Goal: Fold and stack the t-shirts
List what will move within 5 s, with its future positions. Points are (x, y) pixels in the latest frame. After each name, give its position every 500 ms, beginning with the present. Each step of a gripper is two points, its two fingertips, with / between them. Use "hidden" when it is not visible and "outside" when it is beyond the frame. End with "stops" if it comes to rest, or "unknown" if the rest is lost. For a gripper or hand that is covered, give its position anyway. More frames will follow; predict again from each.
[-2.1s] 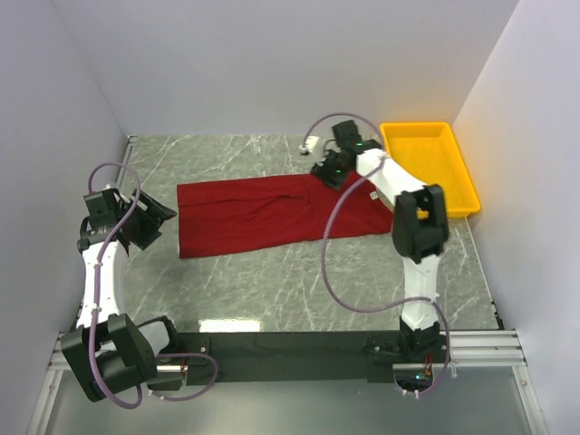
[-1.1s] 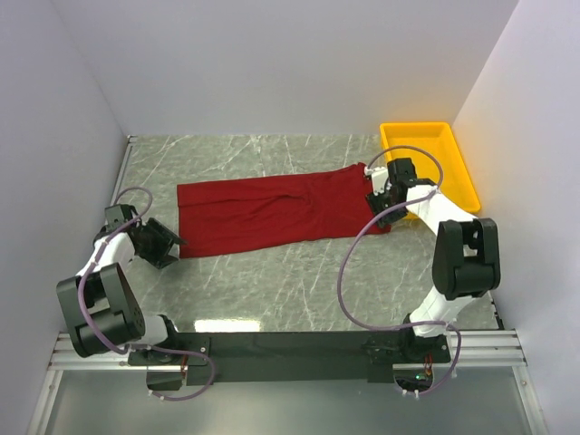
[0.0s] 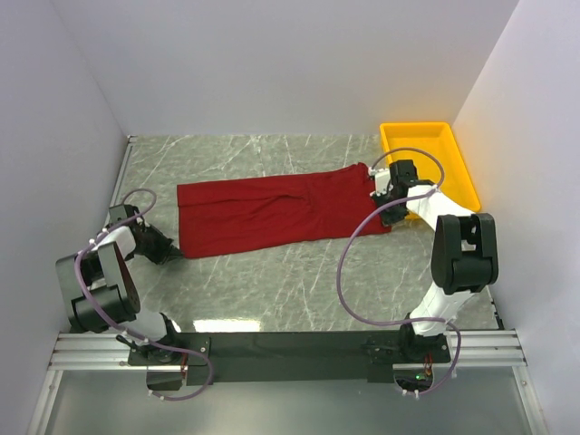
red t-shirt: (282, 211) (282, 214) (287, 219) (286, 222) (285, 222) (285, 222) (285, 222) (269, 228) (256, 234) stops
robot's left gripper: (183, 253)/(183, 253) (178, 254)/(178, 254) (180, 255)/(180, 255) (168, 253)/(177, 239) (167, 208)/(180, 198) (176, 207)/(188, 200) (186, 204)/(186, 204) (157, 226)/(157, 226) (136, 243)/(147, 226) (127, 230)/(139, 211) (132, 229)/(143, 210)
robot's right gripper: (384, 225)/(384, 225) (389, 231)/(389, 231) (395, 239)/(398, 238) (388, 220)/(401, 214) (373, 220)/(385, 216) (373, 219)/(384, 215) (373, 219)/(384, 215) (372, 219)/(384, 214) (352, 201)/(364, 196) (324, 174)/(338, 168) (327, 180)/(339, 175)

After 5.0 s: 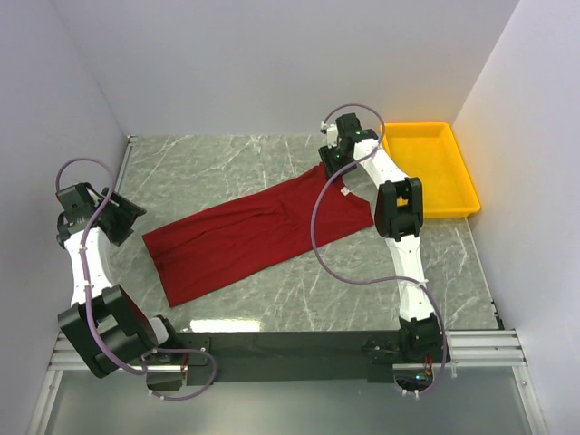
red t-shirt: (256, 234) (256, 234) (271, 215) (282, 201) stops
robot's left gripper: (132, 229)/(143, 210) (132, 226)/(144, 208) (135, 223)/(145, 204) (144, 218)/(155, 199) (156, 206)/(171, 191) (165, 207)/(184, 199) (179, 207)/(195, 205) (181, 214)/(194, 214) (179, 218)/(191, 216) (175, 222)/(190, 218) (165, 223)/(179, 218)
robot's right gripper: (327, 180)/(338, 176) (334, 176)/(334, 176) (340, 148)/(340, 148) (341, 129)/(344, 127) (335, 144)/(346, 136) (306, 206)/(308, 187) (297, 253)/(297, 235) (290, 259)/(288, 241) (252, 290)/(249, 270) (224, 288)/(224, 266) (219, 284)/(220, 266)

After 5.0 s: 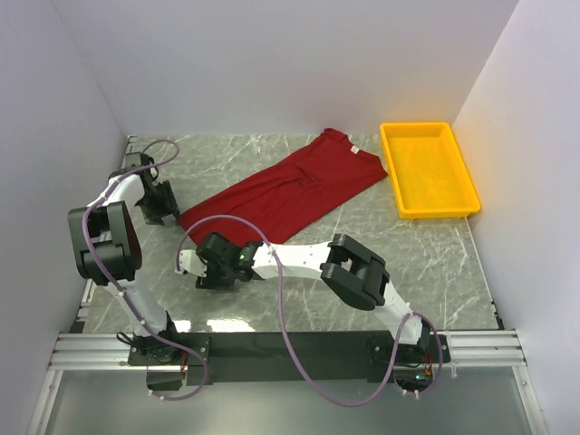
red t-shirt: (282, 201) (282, 201) (282, 201) (282, 201) (282, 201) (284, 200) (285, 200) (287, 198) (293, 195) (298, 191) (299, 188)
robot's left gripper: (165, 223)/(179, 217) (168, 223)/(181, 217) (173, 228)/(183, 223) (175, 224)/(185, 219) (179, 221)/(183, 219) (189, 217)/(189, 217) (191, 218)/(191, 218) (192, 208)/(192, 208) (204, 198)/(204, 198) (209, 174)/(209, 174) (229, 172)/(229, 172)
robot's right gripper: (219, 283)/(220, 266) (220, 283)/(221, 266) (223, 282)/(225, 267) (225, 284)/(227, 268) (227, 283)/(228, 271) (228, 275)/(228, 274) (235, 270)/(235, 270) (235, 256)/(235, 256) (251, 239)/(251, 239) (258, 234)/(258, 234) (273, 219)/(273, 219)

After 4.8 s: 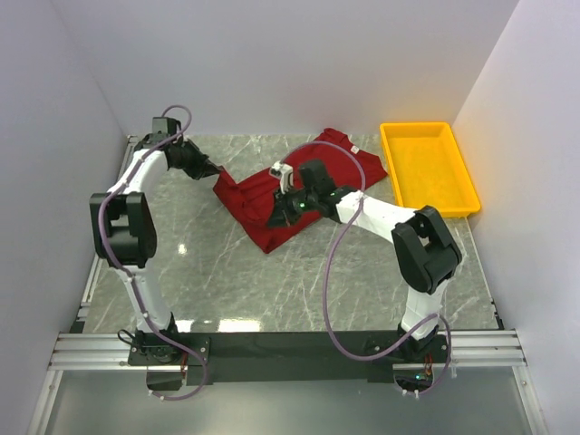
red t-shirt: (299, 188) (300, 187) (302, 185) (303, 184) (306, 182) (307, 182) stops
robot's left gripper: (221, 171)/(221, 171) (236, 169)/(236, 169) (244, 164)/(244, 164) (256, 156)/(256, 156) (266, 157)/(266, 157) (274, 152)/(274, 152) (278, 146)/(278, 146) (283, 147)/(283, 147) (284, 150)/(284, 150) stops
robot's right gripper: (267, 224)/(267, 224) (280, 215)/(280, 215) (292, 210)/(292, 210) (304, 211)/(304, 211) (312, 207)/(312, 207) (318, 206)/(318, 206) (325, 203)/(325, 203) (330, 201)/(330, 201) stops

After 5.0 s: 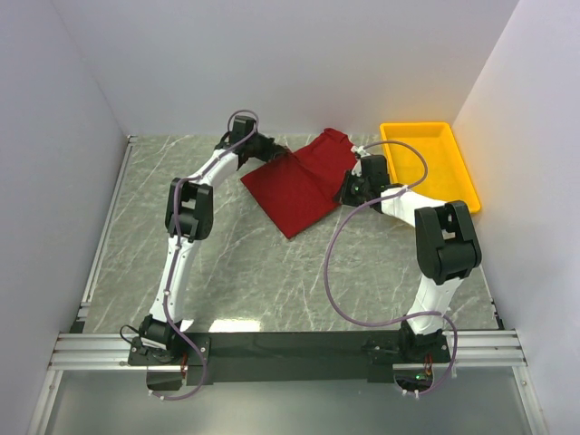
red t-shirt: (311, 180) (311, 180) (311, 180) (311, 180) (311, 180) (312, 180) (312, 180) (312, 180) (311, 181) (297, 195) (284, 210)
robot's left gripper: (288, 150)/(288, 150) (286, 149)/(290, 137) (218, 146)/(237, 130) (206, 193)/(223, 178) (237, 195)/(247, 184) (246, 185)/(250, 180) (249, 182)/(249, 182) (250, 182)/(250, 182) (250, 182)/(250, 182) (230, 192)/(230, 192) (208, 219)/(208, 219)
robot's right gripper: (335, 199)/(335, 199) (332, 196)/(345, 198) (331, 194)/(342, 184) (278, 247)/(283, 230) (280, 242)/(291, 229) (288, 238)/(298, 224) (284, 247)/(294, 232) (283, 240)/(292, 229) (287, 233)/(287, 233) (277, 240)/(277, 240) (261, 264)/(261, 264)

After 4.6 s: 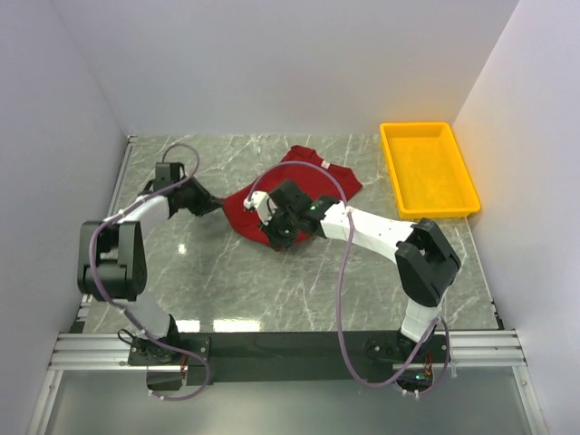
red t-shirt: (293, 199) (280, 214) (276, 219) (280, 214) (282, 210) (283, 210) stops
robot's left gripper: (223, 204)/(223, 204) (206, 219)/(206, 219) (204, 192)/(204, 192) (230, 166)/(230, 166) (250, 163)/(250, 163) (262, 161)/(262, 161) (269, 163)/(269, 163) (272, 164)/(272, 164) (276, 168)/(276, 168) (278, 168)/(279, 166) (267, 153)/(274, 140)
robot's right gripper: (272, 247)/(272, 247) (260, 266)/(260, 266) (270, 240)/(270, 240) (287, 219)/(287, 219) (296, 214)/(296, 214) (306, 212)/(306, 212) (311, 210)/(311, 210) (315, 210)/(315, 210) (318, 210)/(318, 210) (321, 215)/(321, 215) (333, 205)/(341, 203)

